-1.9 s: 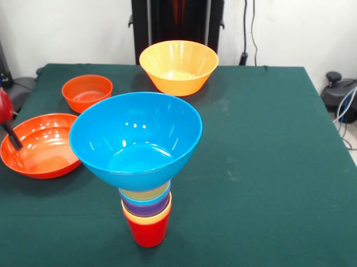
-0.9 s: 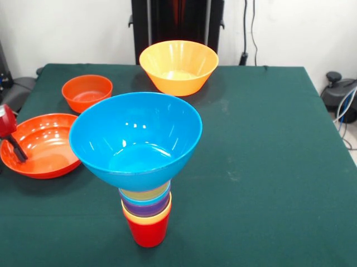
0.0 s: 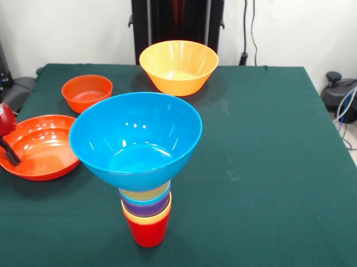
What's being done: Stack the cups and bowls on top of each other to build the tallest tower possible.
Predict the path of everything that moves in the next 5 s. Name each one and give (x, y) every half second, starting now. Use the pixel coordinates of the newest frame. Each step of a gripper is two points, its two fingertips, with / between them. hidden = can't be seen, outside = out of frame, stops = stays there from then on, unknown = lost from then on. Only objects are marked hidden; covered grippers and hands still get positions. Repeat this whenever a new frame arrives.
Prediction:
large orange bowl: (42, 147) (43, 145) (46, 118) (47, 91) (45, 61) (48, 31) (62, 14) (82, 6) (95, 1) (98, 5) (93, 30)
gripper: (16, 164)/(15, 165) (15, 158)/(15, 158) (17, 131)/(17, 131) (16, 105)/(16, 105) (15, 78)/(15, 78) (14, 46)/(14, 46) (28, 33)/(28, 33) (52, 22)/(52, 22) (63, 9)/(63, 9) (68, 15)/(68, 15) (53, 59)/(53, 59)

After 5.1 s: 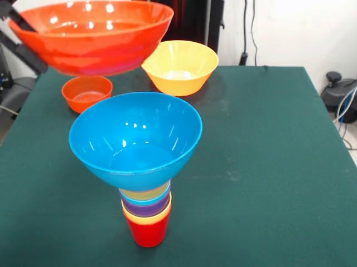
large orange bowl: (91, 38) (84, 54) (92, 55) (113, 44) (128, 40) (139, 44) (159, 57) (181, 56) (174, 43) (160, 44) (156, 56)
gripper: (51, 63)/(51, 63) (40, 81)/(40, 81) (51, 80)/(51, 80) (78, 70)/(78, 70) (86, 61)/(86, 61) (97, 75)/(97, 75) (116, 89)/(116, 89) (137, 89)/(137, 89) (127, 73)/(127, 73) (106, 77)/(106, 77) (106, 91)/(106, 91)

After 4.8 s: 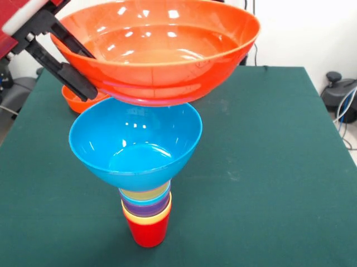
large orange bowl: (155, 52) (158, 63) (156, 75) (148, 77) (141, 78) (135, 82) (133, 88) (133, 90) (133, 90) (134, 90) (133, 97)
gripper: (103, 85)/(103, 85) (109, 97)/(109, 97) (108, 114)/(108, 114) (100, 114)/(100, 114) (93, 111)/(93, 111) (83, 121)/(83, 121) (84, 127)/(84, 127) (85, 129)/(85, 129) stops

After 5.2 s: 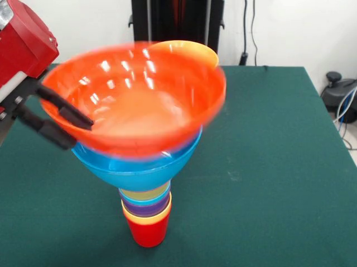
large orange bowl: (133, 100) (136, 141) stops
gripper: (86, 131)/(81, 136) (99, 120)/(68, 148) (99, 120)/(68, 148) (99, 119)/(69, 148) (100, 117)/(68, 147) (93, 123)/(60, 151) (85, 128)/(53, 157) (72, 136)/(68, 140) (70, 135)/(70, 135) stops

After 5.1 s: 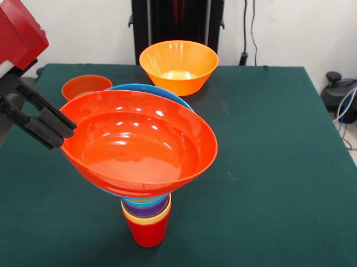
large orange bowl: (135, 143) (135, 143) (135, 143) (135, 143) (135, 143) (135, 143) (135, 143) (135, 143) (136, 143) (135, 144) (115, 120)
large blue bowl: (136, 140) (136, 140) (136, 140) (136, 140) (136, 140) (136, 140) (136, 140) (136, 140) (136, 140) (135, 141) (125, 139)
gripper: (69, 135)/(69, 135) (71, 121)/(71, 121) (74, 81)/(74, 81) (65, 69)/(65, 69) (58, 91)/(58, 91) (68, 93)/(35, 124) (67, 98)/(34, 128) (72, 108)/(41, 138) (95, 115)/(66, 144) (94, 122)/(67, 150) (70, 134)/(70, 134)

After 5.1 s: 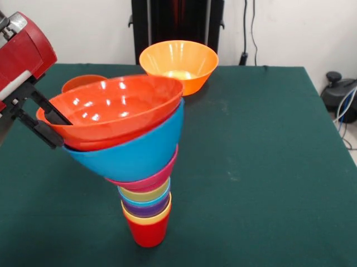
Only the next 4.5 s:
large orange bowl: (110, 113) (118, 116) (123, 115) (130, 113) (128, 113) (124, 113) (108, 111) (118, 114) stops
large blue bowl: (123, 138) (127, 137) (132, 137) (137, 135) (136, 136) (131, 135) (117, 134) (125, 137) stops
pink bowl: (141, 167) (142, 167) (145, 167) (147, 168) (146, 168) (143, 167) (133, 164) (140, 168) stops
gripper: (69, 135)/(69, 135) (70, 142)/(70, 142) (77, 140)/(77, 140) (83, 141)/(83, 141) (81, 142)/(81, 142) (81, 142)/(81, 142) (98, 131)/(72, 156) (98, 131)/(73, 156) (102, 132)/(77, 156) (104, 133)/(78, 158)

